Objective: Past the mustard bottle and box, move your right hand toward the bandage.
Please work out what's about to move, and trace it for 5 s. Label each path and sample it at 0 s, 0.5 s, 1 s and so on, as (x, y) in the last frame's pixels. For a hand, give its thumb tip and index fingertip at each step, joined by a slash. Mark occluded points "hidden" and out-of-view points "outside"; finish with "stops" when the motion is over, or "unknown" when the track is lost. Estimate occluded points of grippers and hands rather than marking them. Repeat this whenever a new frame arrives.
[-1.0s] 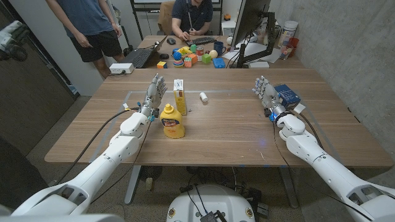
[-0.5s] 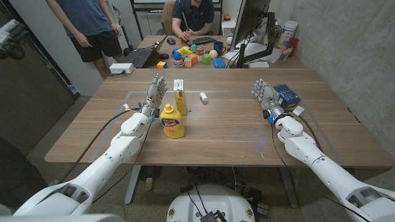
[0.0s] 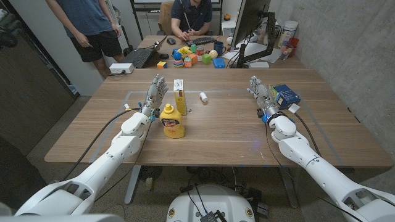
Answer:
right robot hand: (248, 89)/(251, 80) (238, 76)/(239, 66) (222, 70)/(222, 62) (204, 73)/(206, 61) (192, 82)/(195, 68) (187, 90)/(190, 75) (187, 95)/(189, 81) (187, 100)/(188, 86) (188, 104)/(188, 90) stops
black-gloved human hand: (18, 31)/(19, 23) (15, 30)/(12, 20) (20, 31)/(14, 22) (29, 34)/(21, 27) (40, 39)/(28, 32) (50, 44)/(36, 36) (56, 49)/(41, 40) (59, 53)/(44, 44) stops

